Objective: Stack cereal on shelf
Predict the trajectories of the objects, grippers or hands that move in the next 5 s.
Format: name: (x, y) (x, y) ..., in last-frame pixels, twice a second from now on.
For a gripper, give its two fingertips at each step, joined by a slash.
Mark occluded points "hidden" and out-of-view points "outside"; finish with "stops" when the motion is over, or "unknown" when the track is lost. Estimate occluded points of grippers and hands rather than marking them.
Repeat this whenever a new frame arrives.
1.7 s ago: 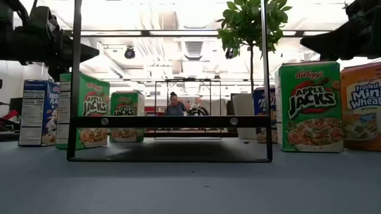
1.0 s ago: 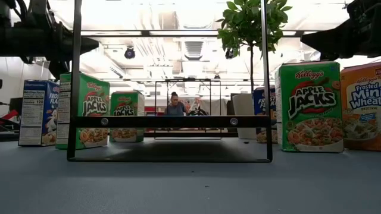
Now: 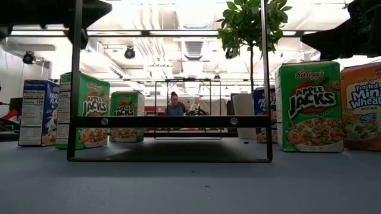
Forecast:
green Apple Jacks cereal box: (127, 117) (127, 117) (127, 117) (127, 117) (130, 111) (142, 102) (181, 87) (190, 94) (191, 98) (193, 99) (197, 99)
robot's left gripper: (117, 10)/(117, 10) (119, 54)/(117, 53) (128, 82)/(120, 88) (131, 92)/(125, 93) (132, 103)/(126, 104) (148, 76)/(143, 76) (186, 76)/(181, 77) (191, 79)/(185, 79) (193, 64)/(186, 63) (174, 87)/(174, 87) (187, 89)/(187, 89)
robot's right gripper: (302, 44)/(302, 44) (301, 42)/(301, 43) (301, 42)/(301, 42) (302, 36)/(302, 36) (302, 34)/(302, 34) stops

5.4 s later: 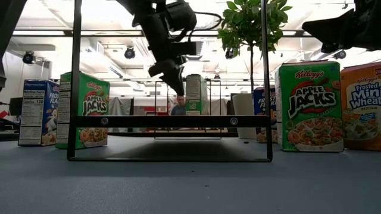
green Apple Jacks cereal box: (196, 99) (202, 99) (206, 99) (210, 99) stops
robot's left gripper: (183, 96)/(183, 96) (192, 102)/(192, 102) (197, 109)/(197, 109) (200, 107)/(200, 107) (201, 107)/(201, 107) (202, 105)/(202, 105) (203, 104)/(203, 104) (194, 102)/(194, 102) (116, 51)/(116, 51) (47, 79)/(60, 76) (45, 88)/(60, 86)

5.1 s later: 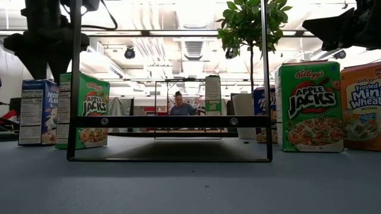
blue Frosted Flakes cereal box: (43, 113) (43, 113) (41, 113) (80, 82) (148, 54) (189, 64) (196, 85) (197, 93) (199, 93) (201, 93) (202, 94)
robot's left gripper: (41, 88)/(57, 88) (42, 85)/(58, 84) (39, 91)/(51, 92) (70, 71)/(76, 69) (154, 22)/(154, 19) (196, 45)/(187, 44) (200, 67)/(192, 66) (199, 66)/(190, 65) (179, 52)/(173, 50) (177, 84)/(177, 84) (170, 75)/(170, 75)

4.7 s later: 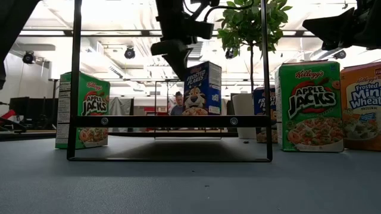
blue Frosted Flakes cereal box: (202, 93) (202, 94) (202, 95) (209, 94) (211, 95) (213, 95) stops
robot's left gripper: (183, 79)/(183, 79) (185, 83)/(185, 83) (192, 87)/(192, 87) (198, 86)/(198, 86) (195, 97)/(195, 97) (200, 96)/(200, 96) (203, 95)/(203, 95) (202, 96)/(202, 96) (202, 96)/(202, 96) (192, 56)/(192, 56) (171, 32)/(171, 32)
robot's right gripper: (302, 29)/(302, 29) (302, 29)/(302, 29) (302, 29)/(302, 29) (302, 29)/(302, 29) (302, 29)/(302, 29) (302, 29)/(302, 29) (302, 29)/(302, 29) (302, 29)/(302, 29) (302, 29)/(302, 29) (302, 27)/(302, 27) (299, 13)/(299, 13)

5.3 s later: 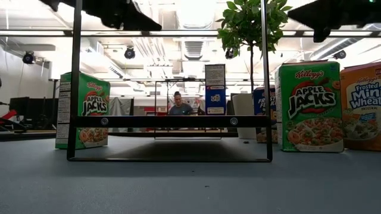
blue Frosted Flakes cereal box: (272, 115) (272, 115) (272, 115) (272, 115) (272, 115) (272, 115) (270, 105) (266, 82) (261, 59) (237, 32) (198, 26)
robot's left gripper: (159, 27)/(159, 27) (135, 17)/(135, 17) (130, 17)/(130, 17) stops
robot's right gripper: (281, 25)/(281, 25) (286, 49)/(286, 49) (263, 59)/(263, 59) (253, 58)/(256, 60) (261, 74)/(265, 74) (268, 91)/(273, 90) (264, 90)/(268, 91) (264, 88)/(266, 89) (257, 47)/(261, 50) (261, 12)/(264, 19) (202, 3)/(205, 12)

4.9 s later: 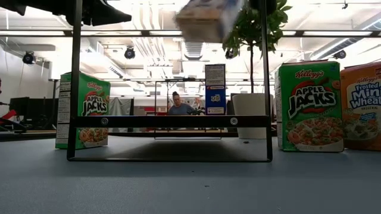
blue Frosted Flakes cereal box: (210, 10) (179, 53) (169, 76) (169, 91) (169, 92) (170, 92) (175, 92) stops
robot's left gripper: (132, 19)/(132, 19) (131, 18)/(131, 18) (131, 18)/(131, 18) (132, 19)/(132, 19) (139, 31)/(139, 31) (160, 56)/(160, 56) (170, 65)/(170, 65) (166, 58)/(166, 58) (155, 65)/(155, 65) (161, 76)/(161, 76) (166, 93)/(166, 93)
robot's right gripper: outside (173, 29)/(177, 33) (163, 57)/(167, 58) (161, 63)/(169, 64) (185, 46)/(188, 47) (205, 33)/(205, 33) (215, 26)/(215, 26) (225, 28)/(225, 28) (226, 30)/(226, 30) (230, 43)/(230, 43) (231, 32)/(231, 32)

